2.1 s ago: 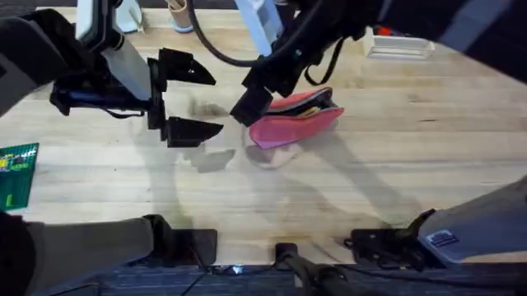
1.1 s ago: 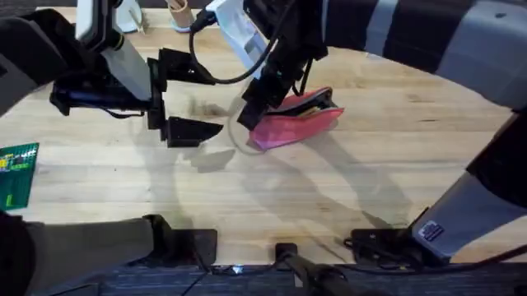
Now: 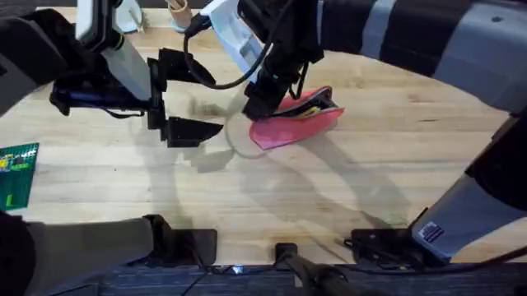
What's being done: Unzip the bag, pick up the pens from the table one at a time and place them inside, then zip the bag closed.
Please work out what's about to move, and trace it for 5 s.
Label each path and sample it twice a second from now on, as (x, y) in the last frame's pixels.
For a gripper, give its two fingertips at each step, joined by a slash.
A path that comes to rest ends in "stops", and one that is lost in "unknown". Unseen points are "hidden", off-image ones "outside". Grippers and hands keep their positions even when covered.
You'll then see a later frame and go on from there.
robot's right gripper: (252, 114)/(252, 114) (252, 102)/(252, 102) (252, 102)/(252, 102) (250, 111)/(260, 96) (251, 116)/(263, 75) (256, 124)/(246, 78) (260, 141)/(249, 99) (255, 143)/(244, 105) (254, 139)/(246, 110) (253, 129)/(249, 115) (251, 122)/(251, 122)

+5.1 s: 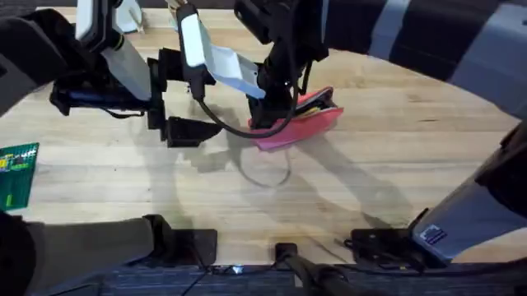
robot's left gripper: (215, 83)/(221, 123) (215, 83)/(221, 123) (215, 83)/(221, 123) (214, 82)/(221, 122) (215, 90)/(221, 129) (223, 114)/(228, 144) (246, 112)/(248, 141) (249, 121)/(249, 123) stops
robot's right gripper: (251, 122)/(251, 122) (252, 116)/(252, 116) (252, 114)/(252, 114) (251, 113)/(251, 113) (244, 103)/(244, 103) (244, 103)/(244, 103) (244, 103)/(244, 103) (244, 106)/(244, 106) (247, 103)/(247, 103) (272, 92)/(272, 92) (303, 79)/(303, 79)

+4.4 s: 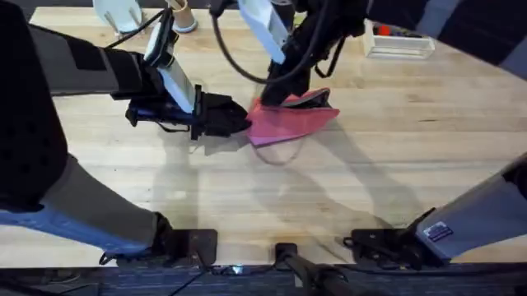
robot's right gripper: (263, 97)/(263, 97) (299, 80)/(299, 80) (295, 86)/(300, 72) (253, 90)/(275, 63) (251, 90)/(284, 78) (243, 98)/(277, 86) (240, 96)/(276, 75) (232, 94)/(270, 70) (238, 102)/(278, 82) (237, 111)/(274, 93) (240, 113)/(265, 100)

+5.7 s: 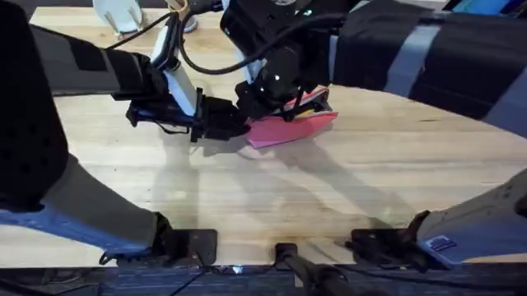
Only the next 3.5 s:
robot's right gripper: (254, 109)/(254, 108) (258, 104)/(258, 104) (278, 94)/(278, 94) (310, 79)/(310, 79) (337, 76)/(337, 76) (338, 88)/(338, 88) (341, 59)/(380, 60) (340, 83)/(385, 70)

